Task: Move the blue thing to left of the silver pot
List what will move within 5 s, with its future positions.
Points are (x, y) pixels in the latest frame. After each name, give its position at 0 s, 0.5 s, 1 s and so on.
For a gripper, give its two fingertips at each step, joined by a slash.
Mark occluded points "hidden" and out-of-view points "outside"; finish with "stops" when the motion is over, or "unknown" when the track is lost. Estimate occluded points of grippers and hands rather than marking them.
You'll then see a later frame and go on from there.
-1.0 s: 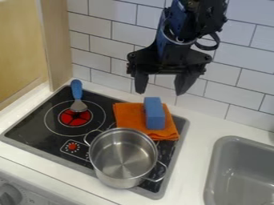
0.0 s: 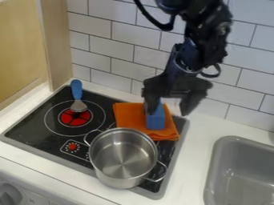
blue rectangular block: (154, 113) (155, 113) (156, 113) (157, 111) (160, 99) (141, 80) (98, 91) (54, 103) (28, 112) (30, 117) (32, 122)
black robot gripper: (151, 114)/(184, 115) (148, 117)/(177, 118) (146, 121)/(170, 120) (145, 120)/(168, 119) (147, 107)/(171, 107) (126, 90)/(152, 88) (82, 101)/(109, 99) (38, 113)/(67, 110) (12, 123)/(43, 119) (12, 130)/(48, 124) (13, 137)/(52, 128)

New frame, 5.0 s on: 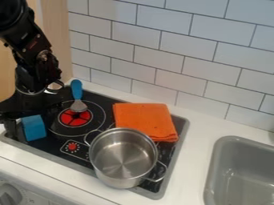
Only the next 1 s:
black robot gripper: (13, 137)/(52, 128) (12, 127)/(50, 119) (7, 107)/(49, 101)

